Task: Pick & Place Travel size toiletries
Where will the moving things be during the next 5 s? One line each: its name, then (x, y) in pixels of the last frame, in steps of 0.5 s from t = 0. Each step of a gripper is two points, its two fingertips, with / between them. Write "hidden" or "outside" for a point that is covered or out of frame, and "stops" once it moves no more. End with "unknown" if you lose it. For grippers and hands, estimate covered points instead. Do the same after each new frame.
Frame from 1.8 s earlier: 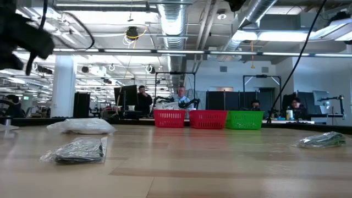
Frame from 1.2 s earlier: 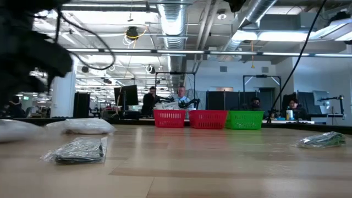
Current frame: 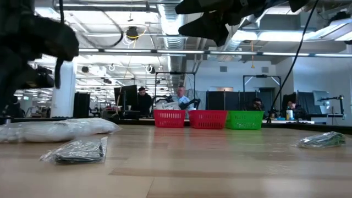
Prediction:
white vanity pack: (42, 131) (62, 130) (138, 129) (138, 129) (124, 130) (111, 130) (106, 130) (115, 131) (124, 131) stops
white vanity pack: (88, 126) (88, 125) (102, 125) (102, 125) (104, 125) stops
black comb in clear wrapper: (78, 150) (79, 151) (98, 150) stops
robot's left gripper: outside (42, 140)/(42, 140) (112, 124)/(112, 124) (143, 112)/(143, 112) (101, 137)/(101, 137) (78, 128)/(78, 128) (129, 120)/(129, 120) (116, 113)/(116, 113) (89, 131)/(89, 131) (88, 127)/(88, 127) (100, 120)/(100, 120)
robot's right gripper: (176, 13)/(178, 32) (176, 12)/(178, 32) (178, 17)/(180, 35) (178, 24)/(181, 41) (181, 39)/(185, 55) (180, 41)/(185, 57) (179, 44)/(184, 60) (176, 58)/(182, 76) (176, 58)/(184, 79) (155, 92)/(167, 112) (161, 101)/(173, 119)

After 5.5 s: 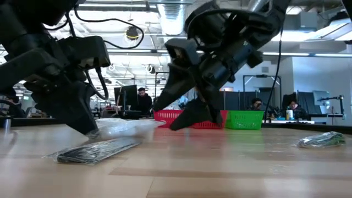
white vanity pack: (125, 129) (127, 129) (128, 129) (150, 109) (187, 70) (184, 46) hidden (174, 45) (178, 51) (176, 56) (169, 58)
robot's left gripper: (97, 137)/(97, 137) (98, 141)/(98, 141) (98, 140)/(98, 140) (106, 107)/(104, 106) (135, 41)/(130, 29) (159, 21)/(148, 5) outside (157, 16)/outside (167, 35)/(152, 18) (175, 37)/(162, 24) (173, 31)/(160, 19)
robot's right gripper: (156, 111)/(170, 129) (149, 111)/(162, 130) (156, 121)/(157, 123) (169, 87)/(169, 87) (203, 45)/(203, 45) (203, 15)/(203, 15) outside outside (187, 24)/(187, 24) (186, 22)/(186, 22) (179, 29)/(179, 29)

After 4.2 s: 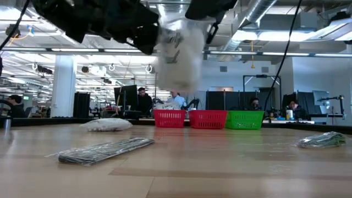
white vanity pack: (180, 55) (174, 57) (167, 59) (161, 60) (164, 57) (168, 56) (170, 70) (169, 91) (169, 98) (170, 102) (172, 104)
robot's left gripper: (171, 31)/(157, 17) (176, 30)/(162, 16) (171, 32)/(160, 21) (164, 42)/(163, 41) (169, 43)/(169, 42) (169, 39)/(169, 39) (168, 61)/(168, 61) (171, 80)/(171, 80) (168, 88)/(168, 88) (172, 93)/(172, 93) (171, 99)/(171, 99)
robot's right gripper: (187, 24)/(187, 24) (186, 22)/(186, 22) (176, 30)/(176, 30) (175, 32)/(175, 32) (179, 2)/(176, 11) outside/(180, 7) outside outside outside outside outside

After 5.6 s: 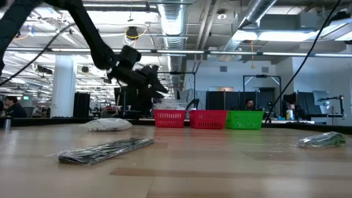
white vanity pack: (106, 125) (106, 125) (106, 125) (106, 125) (106, 125) (106, 125) (108, 124) (111, 122) (117, 117) (122, 97) (137, 87)
robot's left gripper: (165, 96)/(169, 91) (168, 96)/(168, 96) (173, 114)/(173, 114) (167, 91)/(167, 90) (136, 83)/(136, 83) (109, 107)/(109, 106) (99, 125)/(92, 133) (101, 129)/(101, 130) (110, 110)/(110, 110) (113, 76)/(113, 76) (117, 80)/(117, 80)

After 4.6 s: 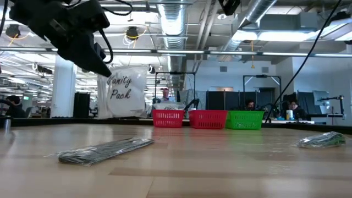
white vanity pack: (122, 92) (141, 86) (156, 74) (168, 90) (168, 97) (167, 98) (167, 99) (168, 101) stops
robot's left gripper: (112, 75)/(112, 75) (123, 80)/(123, 80) (146, 63)/(146, 63) (165, 76)/(165, 76) (161, 87)/(161, 87) (161, 87)/(161, 87) (160, 96)/(160, 96) (160, 100)/(160, 100) (164, 82)/(168, 80) (135, 78)/(134, 76) (121, 113)/(121, 112)
robot's right gripper: outside outside outside outside outside outside outside outside outside outside/(217, 5) (188, 51)/(186, 61)

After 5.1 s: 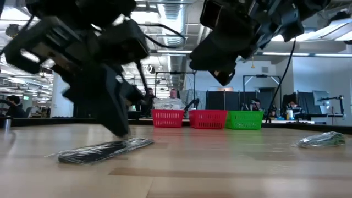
black comb in clear wrapper: (105, 151) (142, 144) (166, 136) (166, 136) (173, 136) (200, 136) (223, 136) (223, 136) stops
robot's left gripper: (124, 131)/(124, 131) (151, 135)/(151, 135) (169, 112)/(169, 112) (157, 123)/(157, 123) (153, 131)/(153, 131) (208, 139)/(208, 139) (227, 109)/(227, 109) (212, 124)/(212, 124) (200, 134)/(200, 134) (191, 141)/(191, 141) (191, 141)/(191, 141)
robot's right gripper: (190, 58)/(188, 67) (205, 52)/(205, 53) (200, 66)/(200, 66) (199, 75)/(199, 75) (199, 74)/(199, 74) (223, 61)/(223, 61) (239, 58)/(239, 58) (237, 58)/(237, 58) (239, 64)/(239, 64) (230, 124)/(230, 124) (228, 130)/(228, 130)

